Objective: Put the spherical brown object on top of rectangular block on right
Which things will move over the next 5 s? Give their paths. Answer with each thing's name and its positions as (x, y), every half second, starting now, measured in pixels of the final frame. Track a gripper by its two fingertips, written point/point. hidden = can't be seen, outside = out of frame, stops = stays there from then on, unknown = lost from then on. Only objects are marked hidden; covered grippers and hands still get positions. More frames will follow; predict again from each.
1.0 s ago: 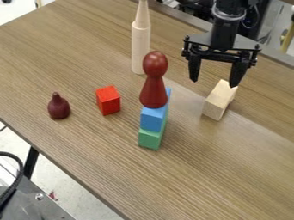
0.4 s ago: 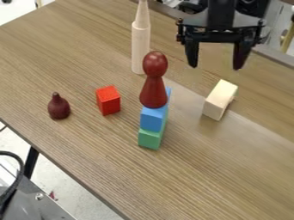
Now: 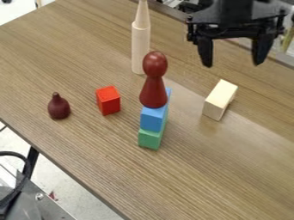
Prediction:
brown onion-shaped wooden piece: (59, 107) (59, 107) (59, 107) (59, 107) (59, 107) (59, 107) (59, 107) (58, 105) (57, 103) (56, 90) (60, 35)
black robot gripper: (208, 67)/(257, 65) (183, 35)/(237, 32) (122, 39)/(174, 26) (80, 71)/(128, 58) (52, 90)/(96, 76) (47, 94)/(89, 81) (42, 98)/(81, 85) (43, 104)/(78, 93) (44, 109)/(74, 101) (45, 103)/(72, 96) (48, 50)/(78, 41)

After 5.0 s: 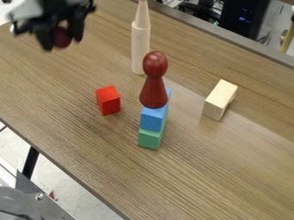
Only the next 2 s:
brown onion-shaped wooden piece: (60, 35) (127, 20) (202, 13) (220, 41) (228, 69)
black robot gripper: (48, 50)/(78, 41) (115, 33)/(145, 25) (187, 25)/(218, 22) (205, 52)/(236, 51) (214, 78)/(242, 80)

